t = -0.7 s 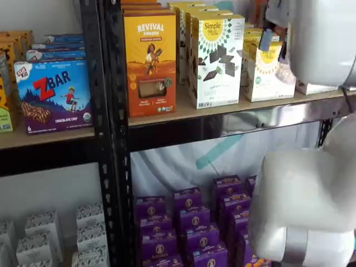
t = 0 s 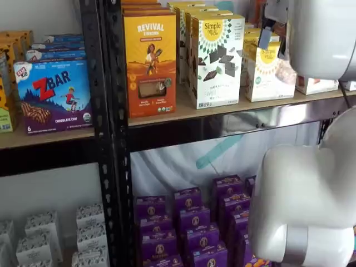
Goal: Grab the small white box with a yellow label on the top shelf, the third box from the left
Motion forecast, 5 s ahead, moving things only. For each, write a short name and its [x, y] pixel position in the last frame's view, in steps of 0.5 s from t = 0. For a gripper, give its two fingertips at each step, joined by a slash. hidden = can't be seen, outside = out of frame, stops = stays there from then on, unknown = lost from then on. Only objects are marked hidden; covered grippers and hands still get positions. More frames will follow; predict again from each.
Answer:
robot gripper: [263, 48]/[281, 58] [260, 42]/[276, 58] [257, 36]/[270, 57] [256, 39]/[269, 60] [255, 41]/[268, 62] [256, 43]/[269, 64] [257, 44]/[271, 66] [257, 46]/[272, 67] [258, 49]/[273, 70] stops

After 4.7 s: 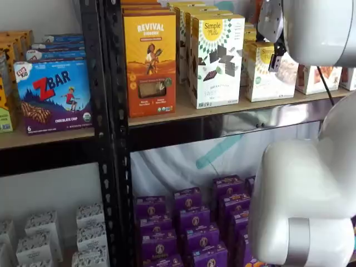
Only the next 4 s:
small white box with yellow label: [271, 72] [271, 72] [271, 72] [271, 72] [273, 73] [274, 73] [276, 73] [279, 75] [282, 81]
robot gripper: [259, 50]/[273, 71] [260, 52]/[271, 71] [260, 55]/[269, 70] [260, 57]/[268, 70] [261, 57]/[268, 69] [262, 57]/[269, 69] [263, 57]/[270, 68] [267, 58]/[274, 70] [271, 64]/[277, 76]

